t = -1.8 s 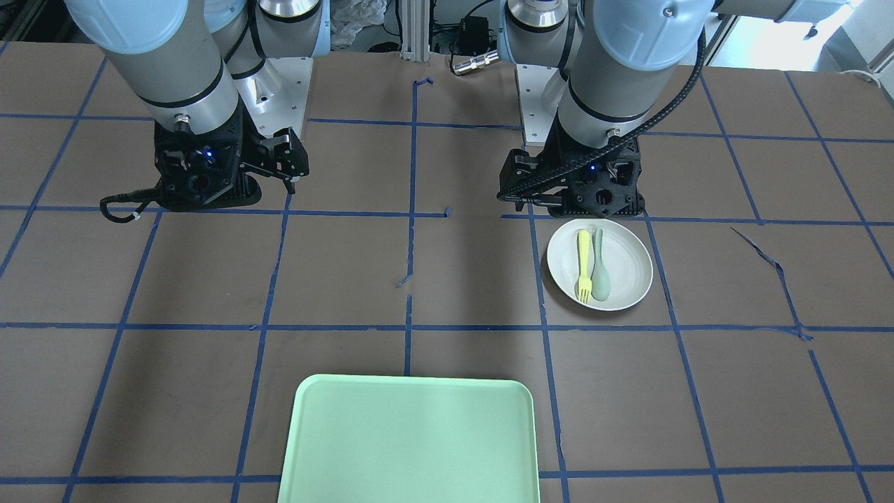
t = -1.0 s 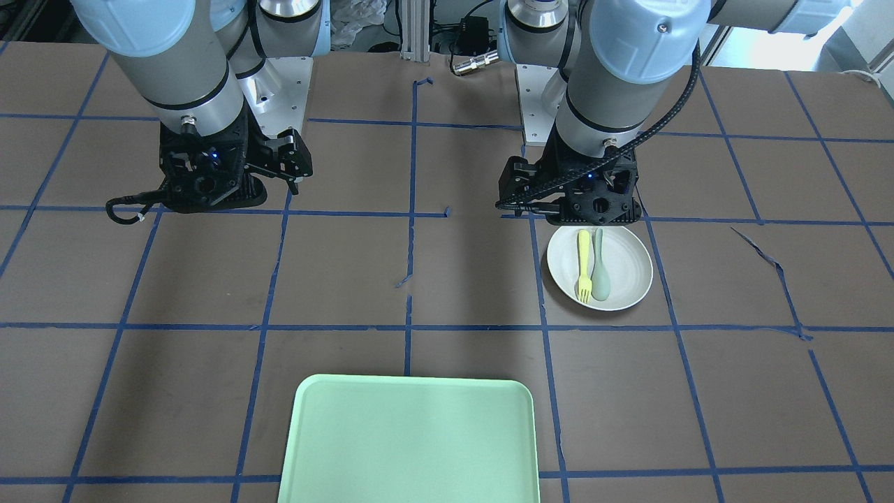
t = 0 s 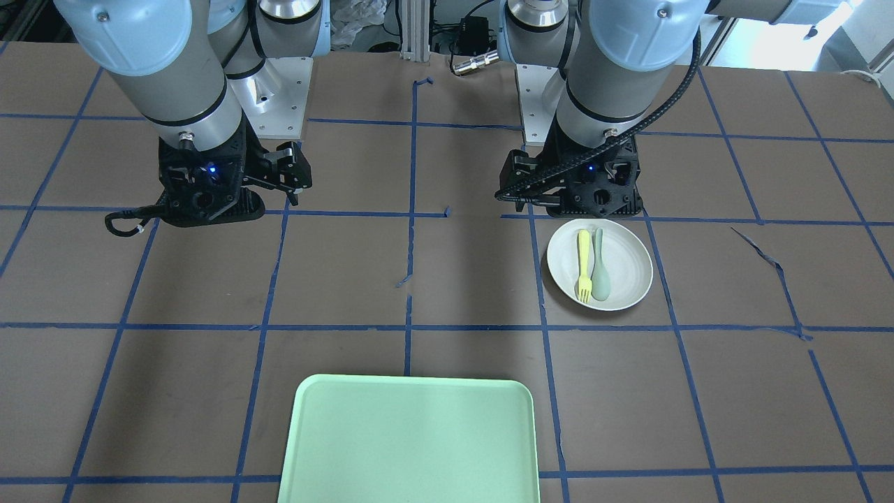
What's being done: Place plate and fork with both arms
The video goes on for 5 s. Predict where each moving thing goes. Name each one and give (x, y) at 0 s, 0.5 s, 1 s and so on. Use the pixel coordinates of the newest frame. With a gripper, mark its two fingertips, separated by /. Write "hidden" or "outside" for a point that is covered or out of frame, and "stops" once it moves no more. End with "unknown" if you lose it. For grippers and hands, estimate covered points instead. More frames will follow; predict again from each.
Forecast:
robot's left gripper: (586, 207)/(521, 208) (584, 205)/(518, 205) (610, 210)/(547, 214) (700, 230)/(642, 235) (717, 247)/(668, 249) (693, 253)/(649, 254) (670, 253)/(630, 253) (656, 255)/(624, 254) (643, 258)/(628, 257) (657, 269)/(650, 269) (674, 272)/(673, 272)
robot's right gripper: (293, 200)/(223, 208) (295, 209)/(226, 217) (296, 212)/(229, 221) (298, 216)/(231, 224) (302, 216)/(235, 225) (304, 215)/(237, 224) stops

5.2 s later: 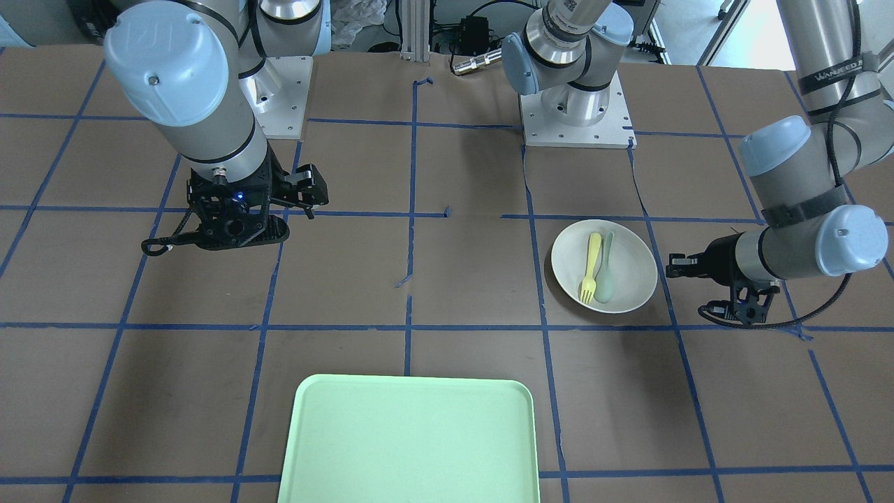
white plate: (603, 265) (603, 265) (603, 265) (603, 267) (603, 272) (602, 277) (602, 283) (600, 302) (573, 339) (501, 405) (437, 461)
yellow fork: (591, 267) (591, 267) (591, 267) (591, 268) (590, 274) (590, 280) (590, 285) (588, 304) (562, 342) (490, 407) (427, 462)
pale green spoon: (605, 270) (605, 270) (605, 270) (605, 271) (605, 275) (605, 280) (606, 285) (606, 301) (581, 336) (508, 401) (446, 455)
robot's left gripper: (668, 271)/(667, 271) (664, 269)/(643, 267) (661, 264)/(630, 261) (649, 261)/(620, 258) (646, 271)/(633, 269) (651, 276)/(647, 275) (648, 279)/(646, 279) (670, 281)/(668, 281) (614, 329)/(612, 329) (537, 401)/(535, 402) (495, 438)/(492, 439)

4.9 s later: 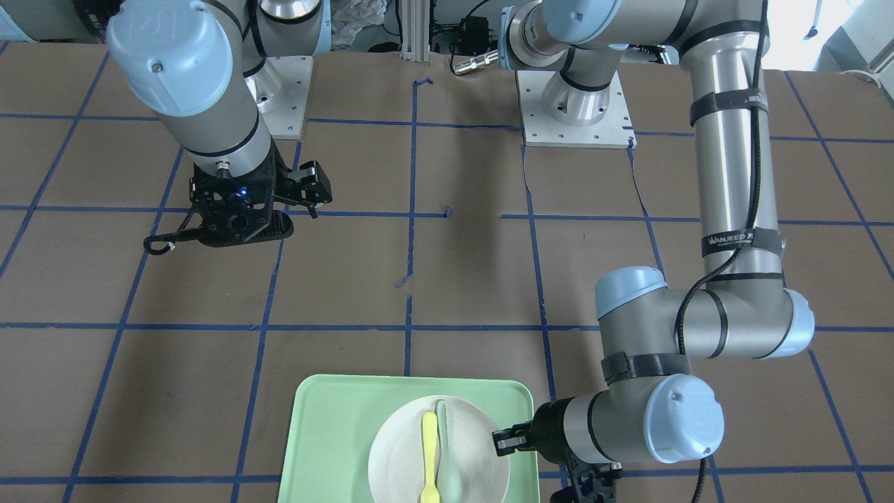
white plate: (439, 461) (428, 459) (417, 456) stops
yellow fork: (429, 462) (419, 461) (408, 460) stops
pale green spoon: (447, 456) (437, 454) (428, 453) stops
robot's left gripper: (500, 437)/(497, 438) (480, 435)/(478, 435) (492, 428)/(468, 433) (597, 390)/(542, 397) (669, 334)/(611, 345) (679, 320)/(621, 332) (673, 326)/(617, 339) stops
robot's right gripper: (312, 213)/(246, 222) (317, 214)/(251, 224) (317, 215)/(251, 225) (329, 267)/(262, 276) (372, 358)/(311, 365) (402, 427)/(356, 432) (418, 454)/(382, 457) (409, 458)/(375, 461) (410, 455)/(381, 457) (418, 446)/(388, 449) (413, 431)/(383, 435)

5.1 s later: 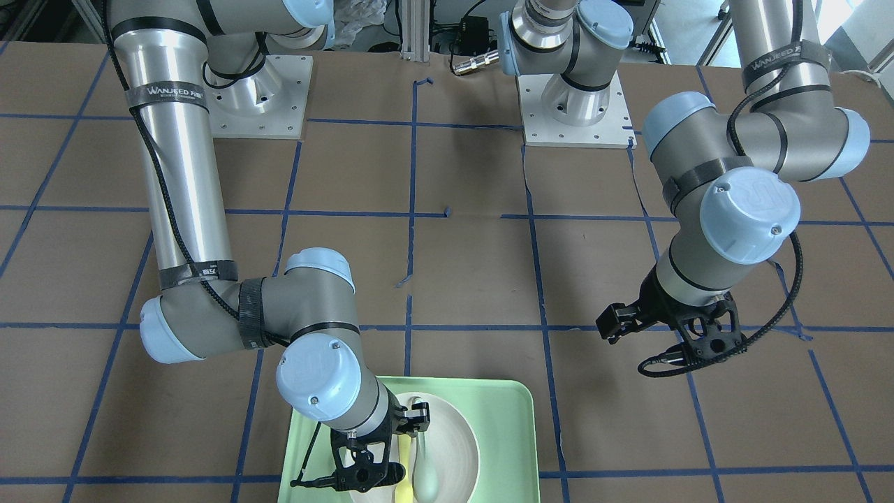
robot's left gripper: (667, 325)/(612, 338) (666, 324)/(611, 337) (668, 323)/(613, 337) (666, 322)/(611, 335) (657, 323)/(604, 336) (654, 329)/(602, 342) stops
robot's right gripper: (412, 430)/(383, 434) (415, 428)/(385, 432) (415, 436)/(385, 441) (410, 442)/(380, 447) (411, 443)/(381, 447) (410, 443)/(382, 448) (400, 444)/(390, 445) (400, 443)/(392, 443) (401, 436)/(393, 436) (323, 444)/(315, 444) (287, 464)/(278, 463)

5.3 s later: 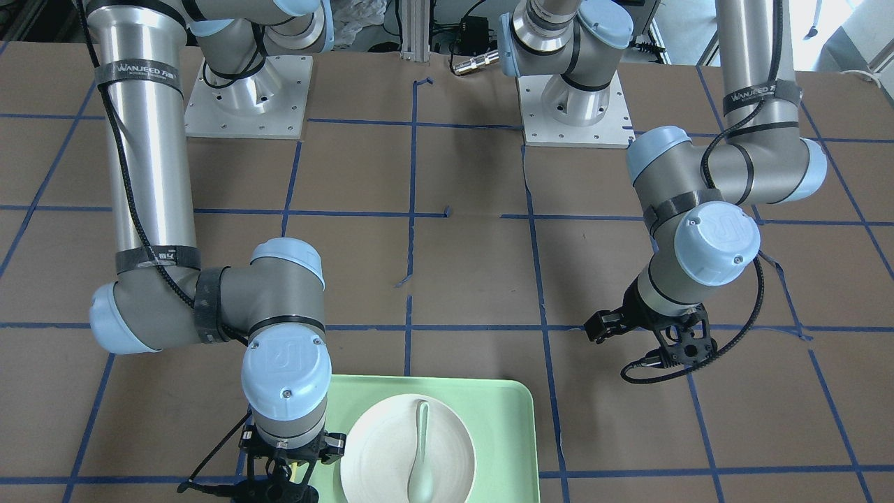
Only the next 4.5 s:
yellow fork: (296, 472) (311, 462) stops
robot's left gripper: (648, 324)/(598, 338) (649, 324)/(600, 338) (658, 324)/(608, 338) (660, 300)/(609, 315) (670, 263)/(613, 280) (658, 245)/(598, 260) (661, 247)/(598, 256) (635, 225)/(568, 226) (610, 219)/(545, 217) (608, 221)/(543, 219)
robot's right gripper: (300, 459)/(292, 459) (324, 443)/(317, 443) (331, 428)/(285, 431) (333, 364)/(267, 367) (303, 268)/(231, 274) (274, 216)/(199, 221) (276, 208)/(203, 213) stops

